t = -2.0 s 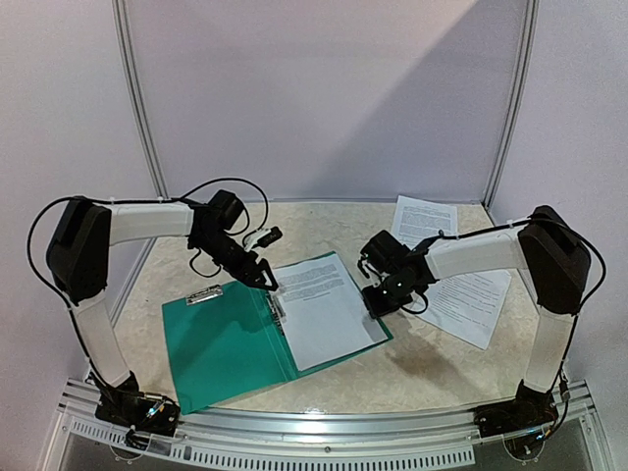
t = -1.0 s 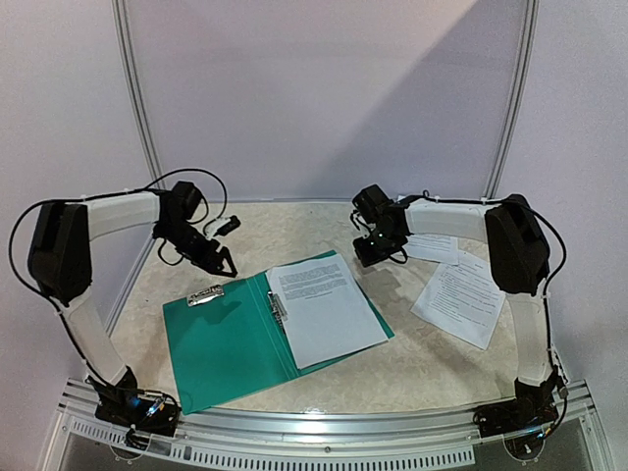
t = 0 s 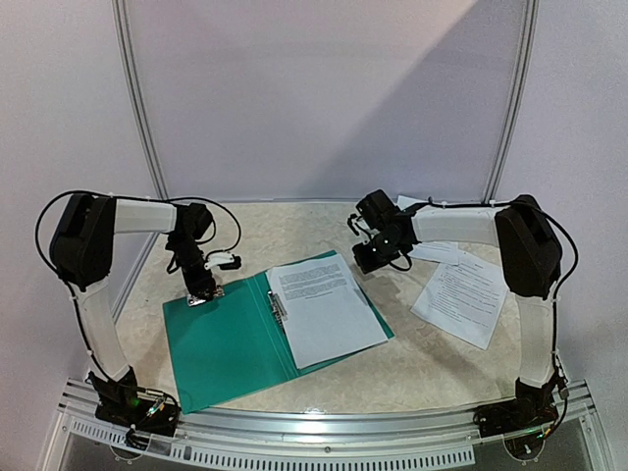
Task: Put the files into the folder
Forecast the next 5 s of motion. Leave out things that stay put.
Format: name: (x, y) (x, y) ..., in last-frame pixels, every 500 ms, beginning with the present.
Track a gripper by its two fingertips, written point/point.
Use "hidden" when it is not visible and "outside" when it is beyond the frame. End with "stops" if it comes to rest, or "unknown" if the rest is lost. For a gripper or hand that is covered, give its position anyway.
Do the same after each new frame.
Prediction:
green folder: (274, 327) (282, 336) (284, 350) stops
white printed sheet: (325, 310) (338, 327) (343, 352) (344, 359) stops
robot's left gripper: (205, 286)/(209, 299) (219, 289)/(219, 296) (247, 290)/(244, 299) (247, 289)/(244, 299) (247, 289)/(244, 299) (247, 289)/(244, 299) (245, 286)/(243, 299) (237, 278)/(236, 298) (258, 276)/(262, 287) (276, 301)/(282, 306) (289, 311)/(296, 313)
robot's right gripper: (361, 265)/(363, 264) (371, 265)/(373, 264) (399, 283)/(401, 283) (404, 303)/(404, 303) (399, 318)/(400, 318) (389, 318)/(389, 318) (381, 297)/(383, 296) (346, 300)/(354, 296) (311, 319)/(311, 319) (319, 331)/(319, 331) (319, 335)/(320, 335)

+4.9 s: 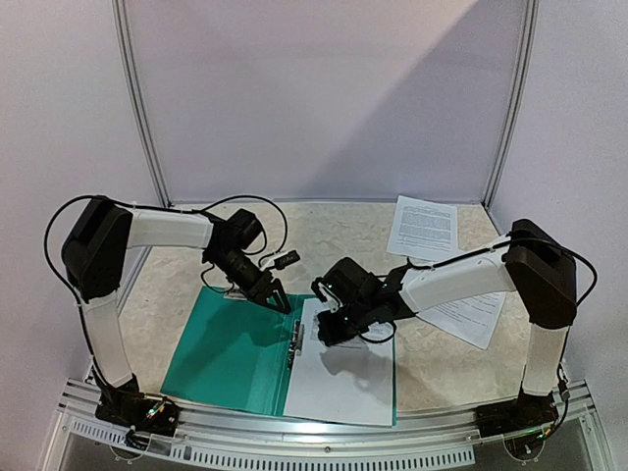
white printed sheet: (342, 361) (342, 360) (341, 360) (340, 359) (334, 362) (333, 363) stops
robot's left gripper: (283, 308)/(290, 311) (291, 317)/(299, 319) (298, 325)/(305, 327) (302, 327)/(305, 330) (295, 336)/(295, 342) (294, 329)/(292, 340) (288, 337)/(284, 348) (256, 307)/(255, 330) (173, 326)/(180, 349) stops
robot's right gripper: (320, 335)/(321, 335) (318, 335)/(318, 335) (317, 334)/(317, 334) (314, 333)/(314, 333) (312, 333)/(312, 333) (310, 334)/(310, 334) (310, 331)/(312, 330) (349, 269)/(357, 268) (333, 294)/(335, 293) (322, 305)/(324, 304) (331, 277)/(336, 275)

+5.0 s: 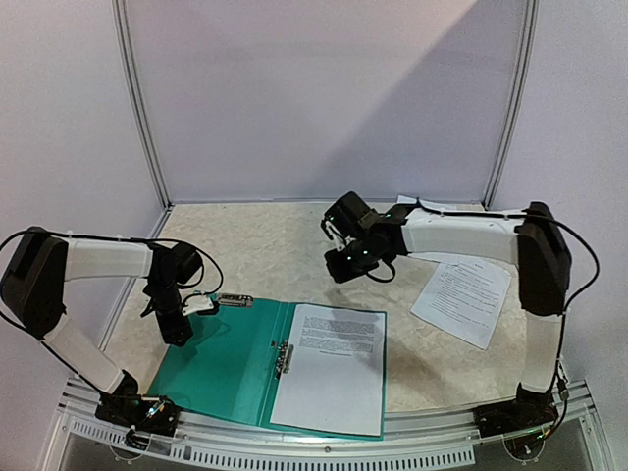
green folder: (276, 363) (276, 363) (276, 363) (276, 363) (276, 363) (276, 363) (276, 359) (280, 337) (281, 330) stops
white printed sheet: (332, 368) (332, 368) (332, 368) (332, 368) (332, 368) (332, 368) (332, 364) (336, 339) (337, 330) stops
robot's left gripper: (174, 322)/(181, 345) (167, 315)/(177, 345) (191, 332)/(188, 371) (195, 346)/(188, 386) (183, 335)/(179, 376) (184, 333)/(181, 373) (185, 331)/(182, 371) (186, 329)/(183, 370) (186, 330)/(183, 370) (196, 321)/(195, 362) (215, 286)/(223, 322)
robot's right gripper: (333, 273)/(340, 271) (344, 348)/(359, 333) (322, 422)/(330, 374) (254, 431)/(263, 384) (255, 428)/(262, 383) (267, 427)/(273, 382) (271, 426)/(276, 381) (279, 406)/(286, 362) (292, 389)/(299, 346) (286, 357)/(306, 308) (389, 251)/(414, 247)

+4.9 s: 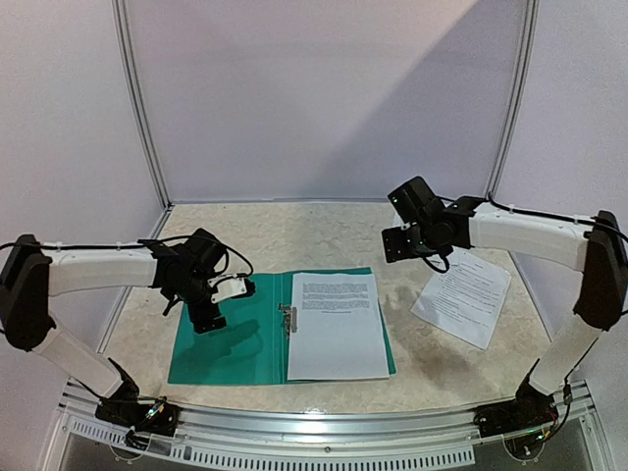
robot's left gripper: (213, 290)/(220, 326) (243, 250)/(254, 282) (250, 254)/(261, 285) (253, 254)/(265, 285) (253, 254)/(265, 285) (254, 256)/(265, 287) (238, 251)/(253, 280) (236, 269)/(252, 295) (238, 277)/(253, 302) stops
robot's right gripper: (386, 249)/(415, 244) (383, 279)/(392, 276) (376, 278)/(382, 277) (371, 277)/(376, 276) (369, 276)/(376, 275) (348, 241)/(366, 236) (292, 245)/(309, 211) (280, 303)/(281, 285) (278, 308)/(278, 297) (278, 309)/(279, 302) (278, 310)/(278, 303)

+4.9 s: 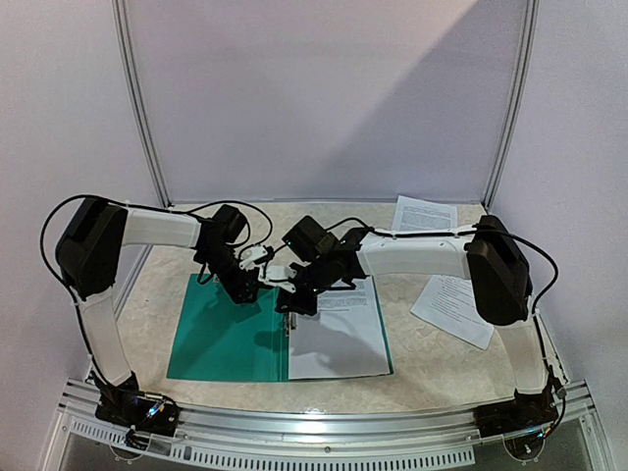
green folder: (280, 327) (280, 326) (281, 325) (282, 324) (284, 323) (284, 323) (284, 323) (286, 322) stops
white printed sheet: (335, 325) (335, 324) (336, 322) (338, 321) (339, 320) (340, 320) (340, 319) (341, 316) (342, 313) stops
robot's left gripper: (239, 276)/(254, 300) (239, 276)/(254, 300) (240, 275)/(255, 299) (243, 273)/(258, 298) (250, 266)/(262, 297) (250, 265)/(262, 296) (251, 265)/(262, 297) (251, 265)/(261, 298) (253, 264)/(262, 297) stops
robot's right gripper: (278, 310)/(279, 303) (276, 307)/(277, 301) (280, 309)/(280, 309) (282, 317)/(282, 316) (286, 317)/(286, 317) (289, 318)/(289, 318) (290, 320)/(290, 319) (294, 319)/(294, 319) (299, 319)/(299, 319) stops

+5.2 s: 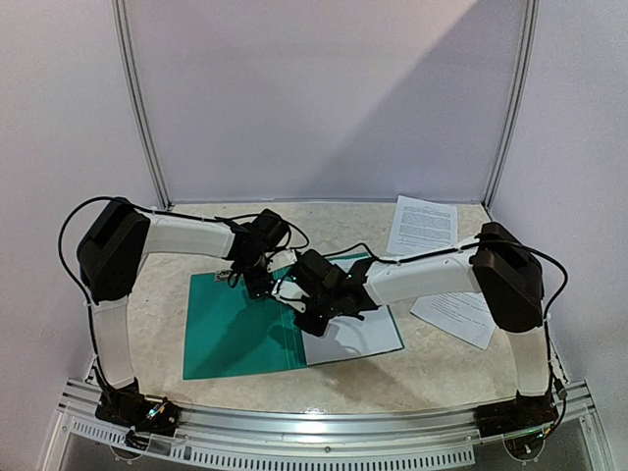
robot's right gripper: (302, 316)/(302, 315) (304, 312)/(304, 311) (306, 314)/(306, 313) (308, 316)/(309, 315) (307, 318)/(307, 317) (306, 319)/(306, 319) (306, 320)/(306, 320) (306, 318)/(307, 318) (302, 313)/(303, 312) (306, 322)/(309, 316) (298, 301)/(307, 288)

